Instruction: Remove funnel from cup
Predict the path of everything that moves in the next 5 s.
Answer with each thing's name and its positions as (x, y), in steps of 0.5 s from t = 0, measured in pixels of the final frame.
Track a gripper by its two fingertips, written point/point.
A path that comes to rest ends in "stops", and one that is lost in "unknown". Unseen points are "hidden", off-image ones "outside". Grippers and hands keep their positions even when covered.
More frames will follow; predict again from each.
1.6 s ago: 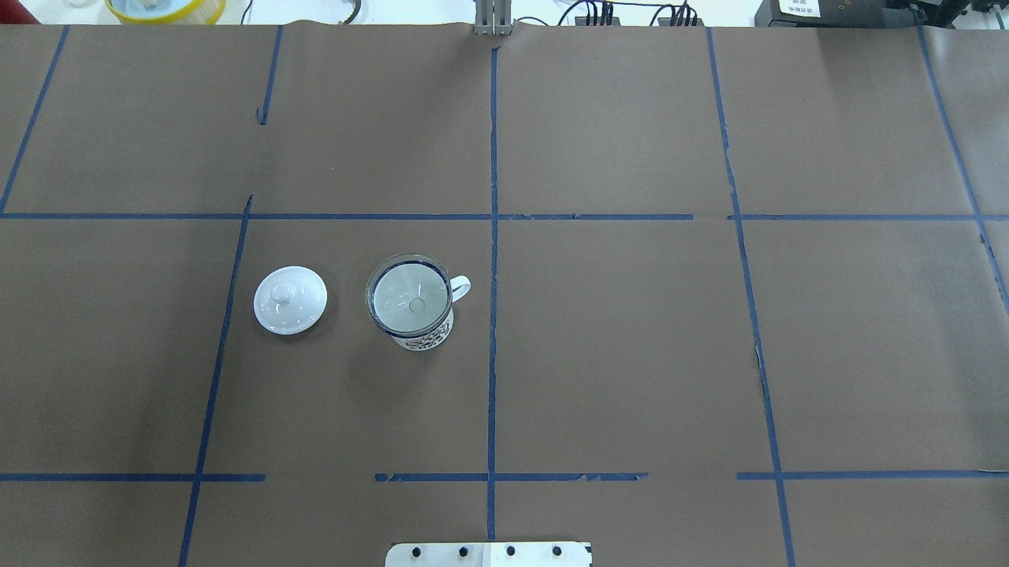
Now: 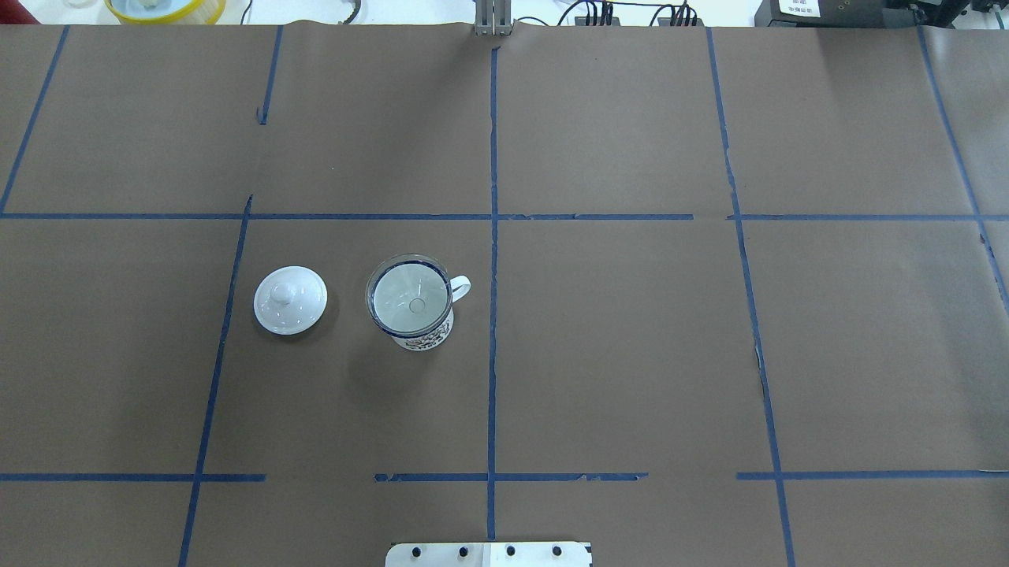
clear glass funnel: (408, 296) (408, 296) (408, 296) (408, 296) (410, 297) (413, 298) (414, 298) (398, 276) (369, 232) (345, 180) (322, 128)
robot's left gripper: outside (65, 103)/(135, 112) (242, 194)/(307, 204) (320, 278)/(384, 286) (347, 294)/(387, 300) (368, 297)/(379, 298) (377, 295)/(379, 295) (364, 275)/(367, 276) (319, 225)/(322, 226) (307, 140)/(310, 141) (281, 86)/(284, 86)

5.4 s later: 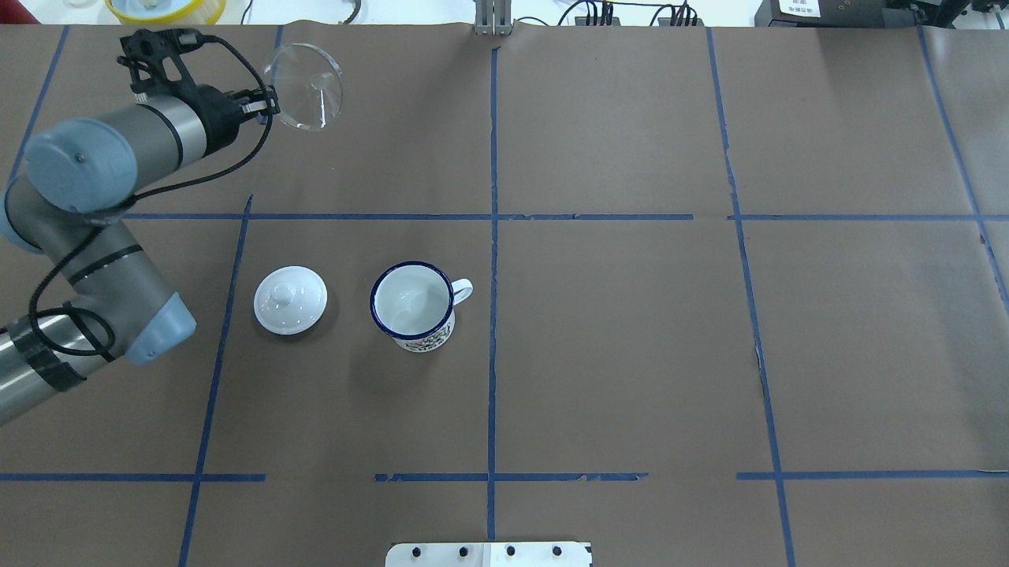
clear glass funnel: (303, 87) (312, 121) (321, 155) (315, 160) stops
robot's left gripper: (272, 92)/(274, 92) (295, 153)/(297, 152) (294, 166)/(296, 166) (285, 162)/(287, 161) (276, 163)/(294, 161) (260, 165)/(309, 161) (240, 167)/(292, 166) (204, 206)/(257, 209) (226, 241)/(284, 246) (241, 267)/(298, 276) (246, 283)/(303, 293)

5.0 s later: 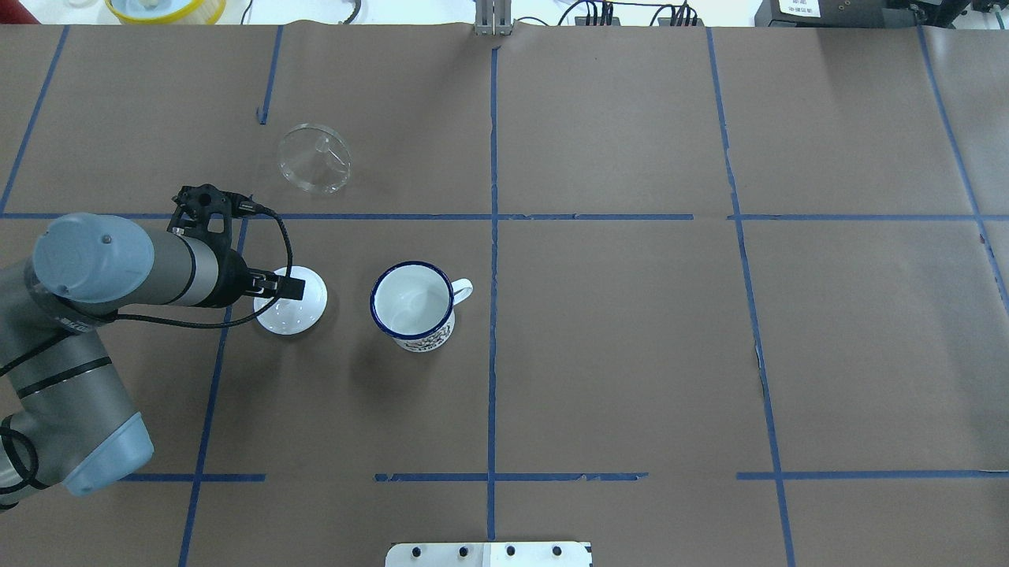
white lid with knob: (290, 299) (290, 299) (290, 299) (290, 299) (290, 299) (290, 299) (290, 299) (290, 299) (293, 298) (289, 296) (277, 244)
robot's left gripper: (246, 284)/(302, 293) (261, 265)/(319, 273) (256, 263)/(313, 272) (257, 265)/(310, 274) (257, 278)/(305, 285) (260, 280)/(302, 287) (264, 286)/(304, 293) (270, 293)/(303, 298) (277, 292)/(299, 296) (266, 284)/(289, 287) (240, 228)/(268, 231)

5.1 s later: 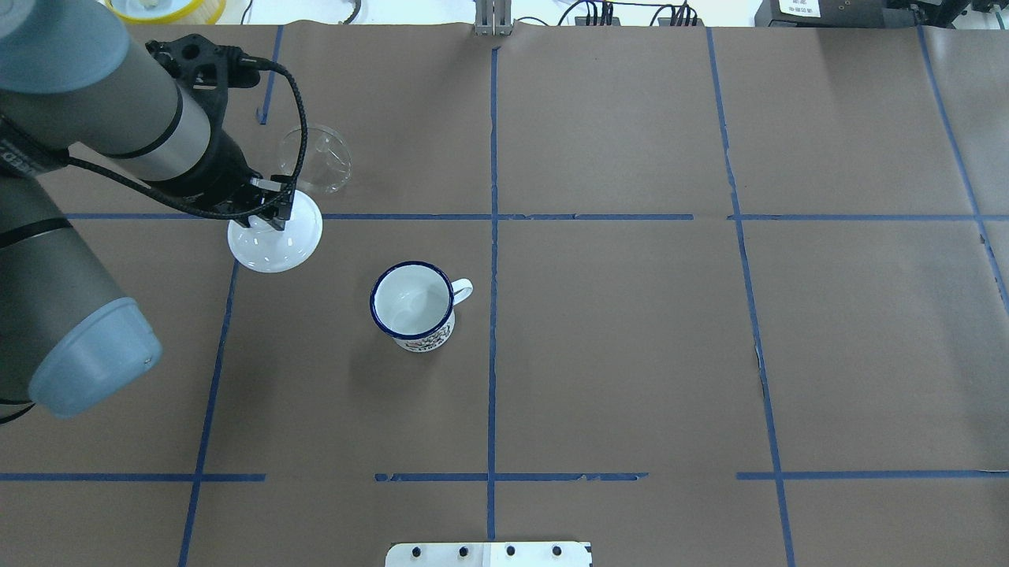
white lid with knob: (274, 230) (338, 232) (387, 278) (410, 296) stops
robot's left gripper: (248, 222)/(277, 224) (320, 221)/(349, 222) (385, 274)/(413, 274) (399, 283)/(425, 283) (391, 287)/(417, 287) (394, 293)/(420, 293) stops

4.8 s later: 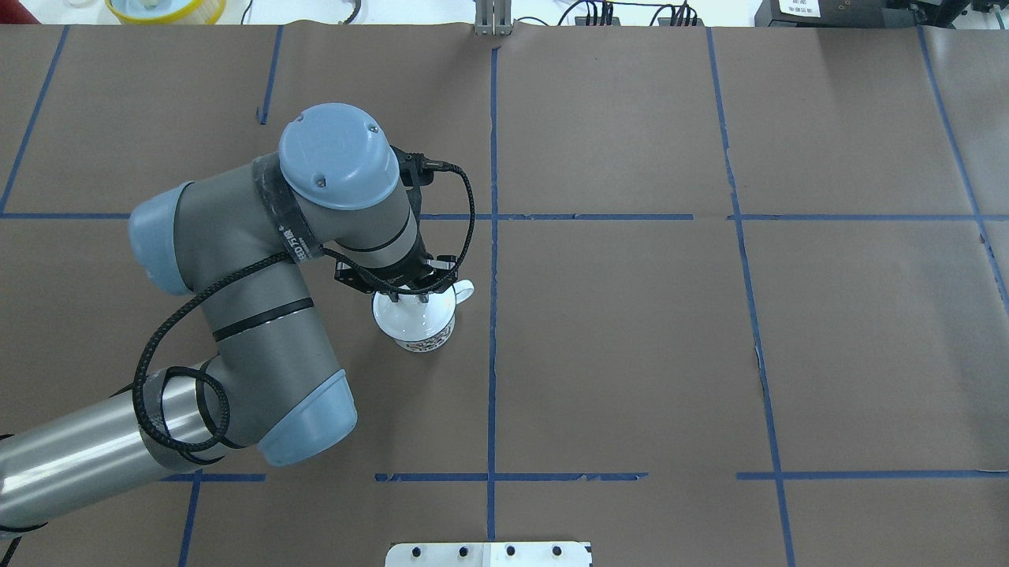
robot's left gripper: (400, 295)/(425, 295) (399, 293)/(424, 294) (397, 292)/(423, 292) (397, 290)/(422, 290) (397, 287)/(423, 288) (375, 281)/(440, 283) (353, 259)/(421, 259) (283, 200)/(353, 203) (91, 122)/(160, 139) outside outside

